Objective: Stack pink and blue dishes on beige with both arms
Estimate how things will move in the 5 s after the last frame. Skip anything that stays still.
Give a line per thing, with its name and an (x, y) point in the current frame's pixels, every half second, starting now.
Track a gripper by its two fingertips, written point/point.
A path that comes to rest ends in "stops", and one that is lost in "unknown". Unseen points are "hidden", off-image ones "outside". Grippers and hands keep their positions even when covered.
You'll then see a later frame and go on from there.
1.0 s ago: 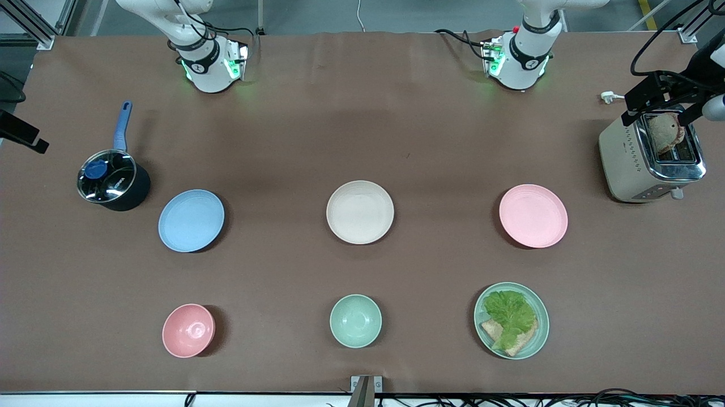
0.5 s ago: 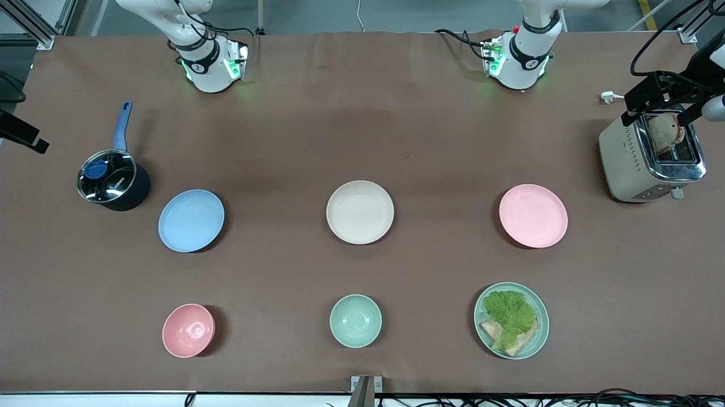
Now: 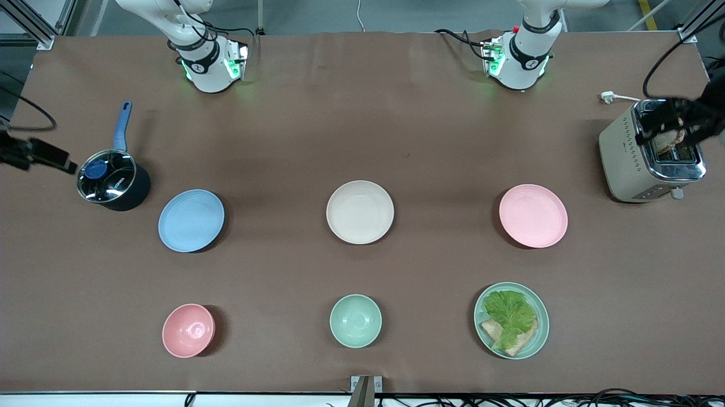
blue plate: (191, 220) (191, 220) (191, 220) (191, 220) (193, 222) (190, 223) (172, 220) (179, 217) (214, 215) (274, 214) (340, 212)
pink plate: (534, 216) (534, 216) (534, 216) (534, 216) (532, 216) (509, 215) (443, 215) (392, 214) (360, 213) stops
robot's left gripper: (637, 144)/(684, 145) (584, 202)/(619, 207) (561, 218)/(586, 225) (554, 223)/(574, 229) (560, 224)/(567, 227) (556, 221)/(557, 222) (481, 214)/(483, 214) (414, 208)/(416, 208) (387, 204)/(395, 203) (398, 210)/(427, 204) (489, 224)/(527, 219)
robot's right gripper: (32, 168)/(75, 171) (96, 217)/(127, 214) (130, 228)/(154, 225) (151, 227)/(169, 225) (167, 224)/(173, 224) (166, 224)/(168, 224) (130, 218)/(132, 218) (139, 219)/(140, 219) (177, 220)/(179, 220) (240, 218)/(242, 218) (313, 212)/(314, 212)

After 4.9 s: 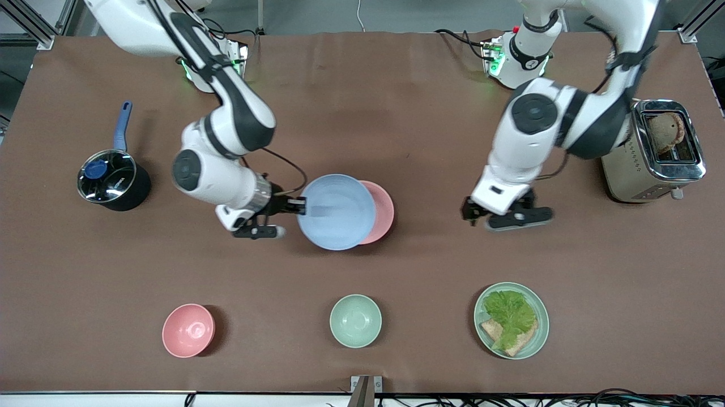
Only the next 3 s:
blue plate: (336, 211) (355, 212) stops
robot's left gripper: (474, 223)/(510, 217) (550, 202)/(592, 200) (592, 136)/(640, 135) (607, 124)/(656, 122) (618, 134)/(667, 132) (623, 135)/(674, 133) (619, 130)/(669, 128)
robot's right gripper: (303, 212)/(305, 211) (327, 213)/(329, 213) (328, 209)/(330, 209) (320, 211)/(336, 210) (239, 216)/(272, 214) (114, 203)/(150, 209) (32, 166)/(75, 171)

